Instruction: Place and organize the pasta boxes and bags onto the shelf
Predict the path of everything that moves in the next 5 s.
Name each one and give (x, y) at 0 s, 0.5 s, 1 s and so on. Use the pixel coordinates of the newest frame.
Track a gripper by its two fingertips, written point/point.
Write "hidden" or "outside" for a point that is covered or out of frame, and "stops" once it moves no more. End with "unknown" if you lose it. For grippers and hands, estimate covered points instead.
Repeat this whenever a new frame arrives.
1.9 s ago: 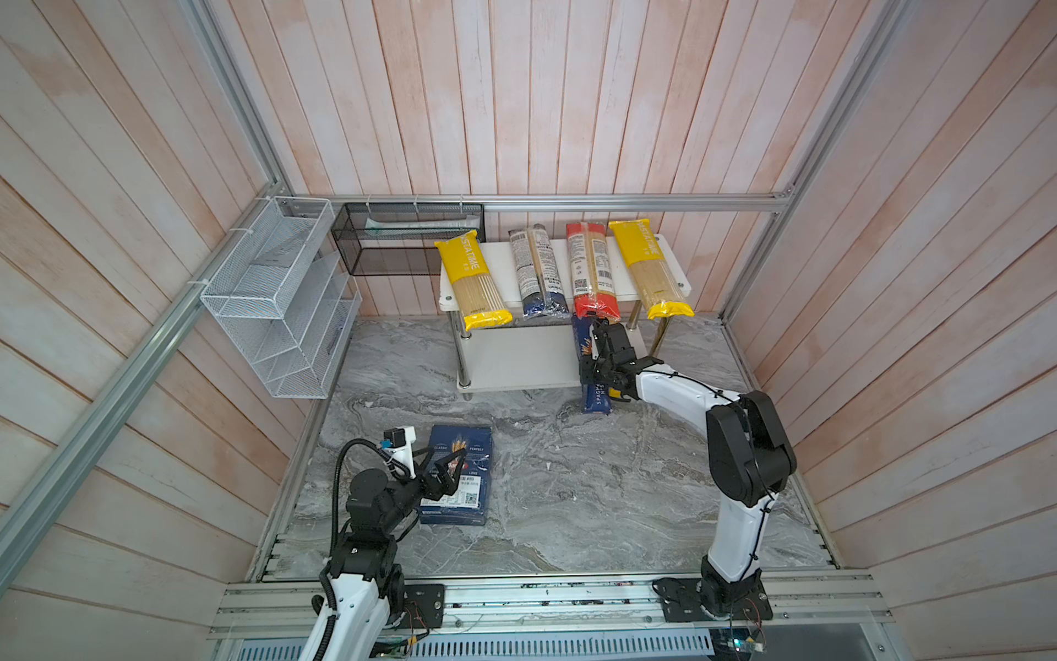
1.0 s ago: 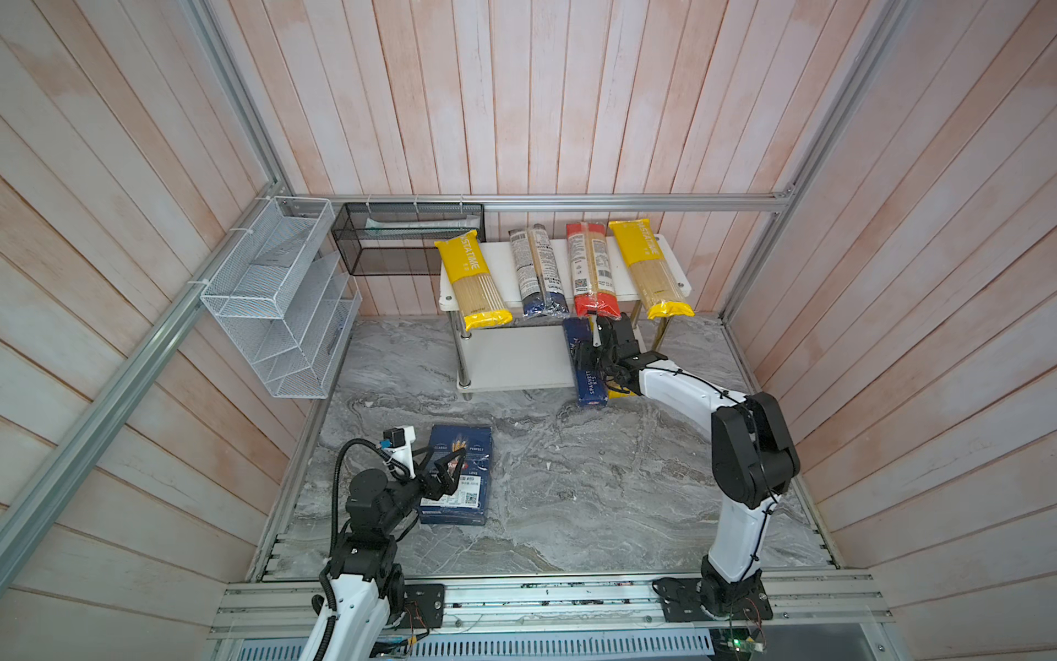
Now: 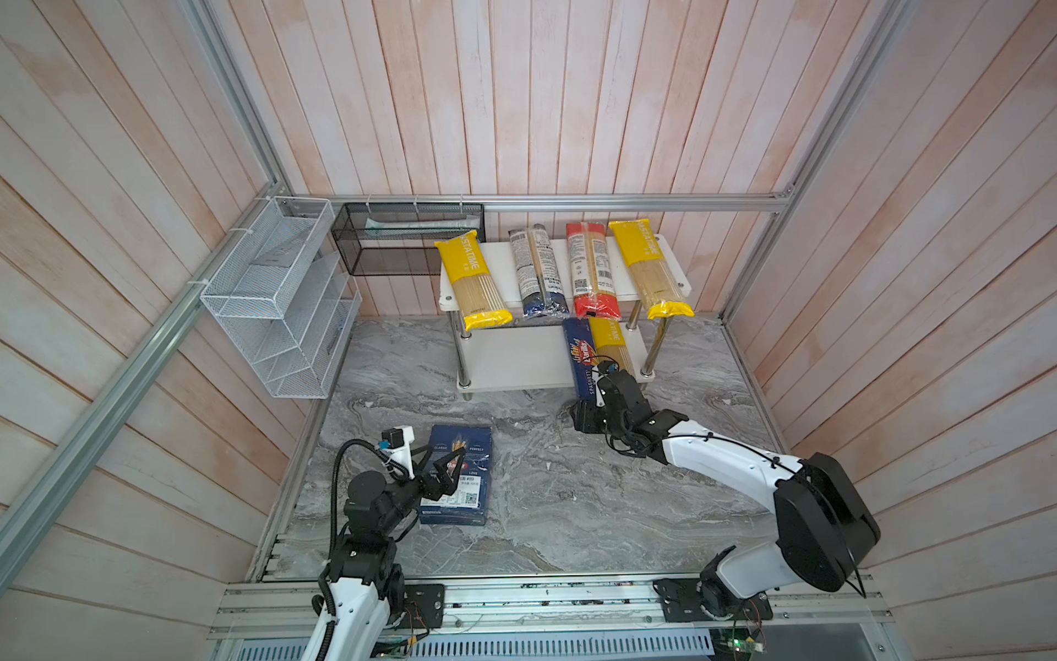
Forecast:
large blue pasta box: (456, 474) (456, 474) (456, 474) (456, 474) (456, 474) (456, 474) (456, 474) (456, 474) (468, 475) (482, 475) (494, 476)
robot's left gripper: (433, 446)/(464, 450) (433, 446)/(464, 450) (433, 446)/(464, 450) (433, 446)/(464, 450) (419, 435)/(452, 430) (409, 438)/(443, 423) (405, 450)/(437, 430) (409, 457)/(441, 435) (427, 445)/(459, 426) (481, 420)/(514, 414) (477, 410)/(512, 403)
robot's right gripper: (571, 410)/(594, 411) (571, 406)/(592, 408) (570, 399)/(590, 401) (566, 397)/(587, 399) (566, 417)/(588, 416) (566, 438)/(589, 433) (569, 460)/(592, 451) stops

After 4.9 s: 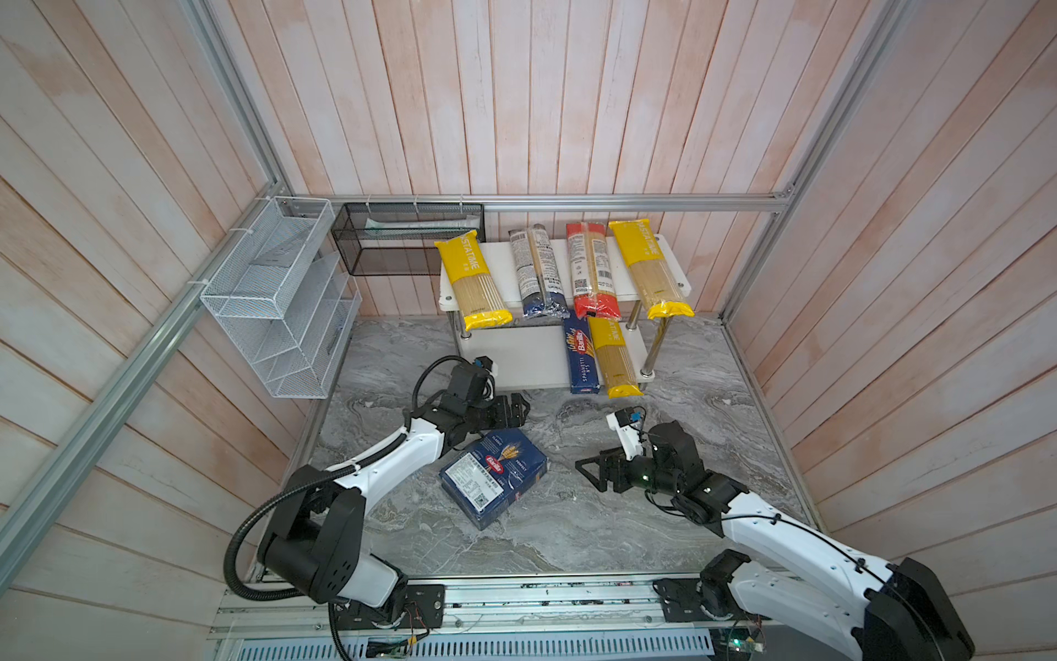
robot's left gripper: (493, 411)/(528, 407) (454, 469)/(488, 452) (451, 495)/(485, 474) (456, 490)/(490, 473) (454, 483)/(491, 469) (447, 492)/(482, 476) (458, 493)/(493, 479) (460, 491)/(494, 478) (461, 490)/(496, 478) (463, 488)/(500, 480) (467, 479)/(506, 473)
robot's right gripper: (577, 464)/(600, 456) (537, 445)/(556, 434) (517, 452)/(534, 440) (516, 467)/(533, 454) (526, 484)/(544, 474) (529, 479)/(548, 469) (526, 474)/(545, 465) (526, 476)/(544, 468) (527, 480)/(545, 472) (524, 479)/(541, 472) (523, 469)/(540, 463)

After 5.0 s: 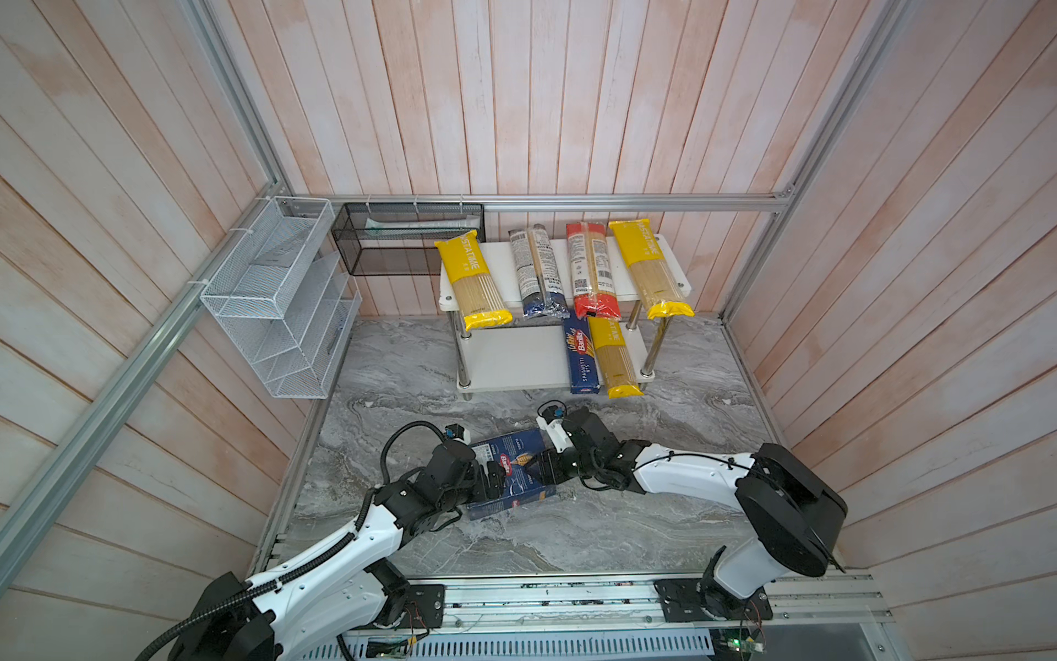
large blue pasta box: (509, 471) (510, 452) (511, 433) (513, 411) (516, 389) (517, 380) (516, 372) stops
robot's left gripper: (467, 479)/(506, 473) (474, 462)/(512, 458) (476, 442)/(516, 439) (476, 418)/(514, 412) (481, 391)/(519, 385) (479, 374)/(515, 368) (481, 353)/(516, 348) stops
robot's right gripper: (523, 469)/(540, 463) (528, 460)/(545, 455) (528, 432)/(545, 428) (528, 401)/(545, 400) (534, 375)/(550, 375) (531, 383)/(547, 383) (529, 380)/(545, 381) (533, 368)/(549, 370) (537, 361)/(553, 364) (536, 355)/(552, 358) (536, 352)/(554, 355)

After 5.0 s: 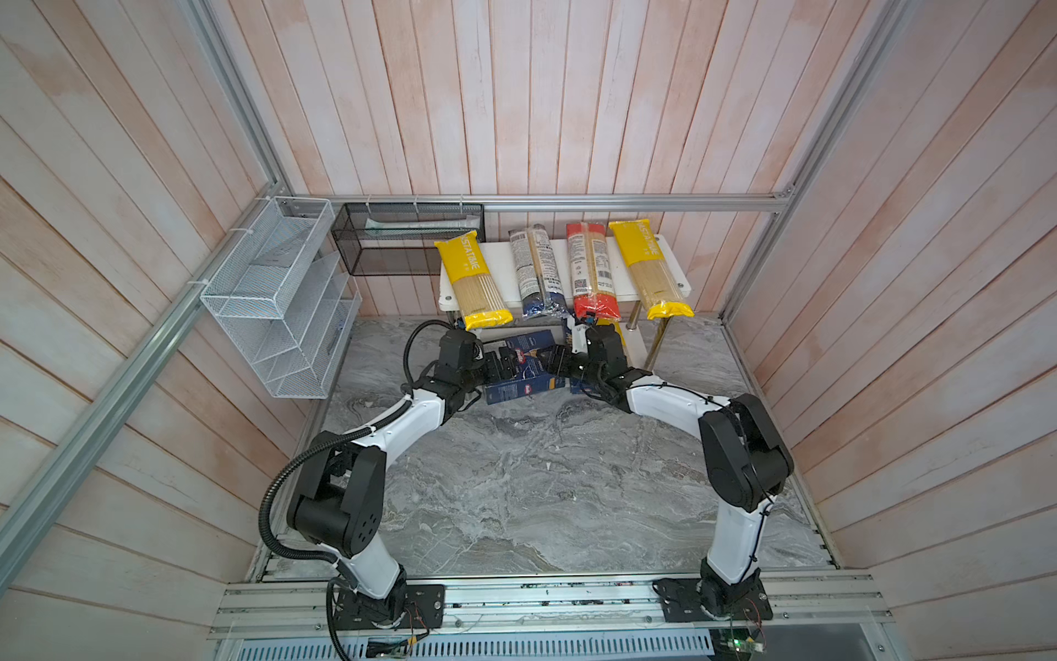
robot's left gripper: (482, 362)/(516, 354) (475, 368)/(510, 363) (467, 377)/(503, 373) (453, 390)/(490, 385) (423, 430)/(455, 417) (424, 440)/(455, 427) (424, 443)/(456, 431) (420, 443)/(454, 430) (409, 436)/(445, 424) (366, 433)/(406, 415) (370, 421)/(410, 411)
robot's right gripper: (536, 352)/(554, 355) (543, 346)/(561, 347) (558, 353)/(578, 355) (566, 376)/(587, 376) (523, 419)/(543, 413) (495, 407)/(514, 401) (481, 400)/(500, 394) (480, 390)/(498, 385) (502, 398)/(522, 391) (658, 390)/(690, 397) (695, 416)/(735, 430)

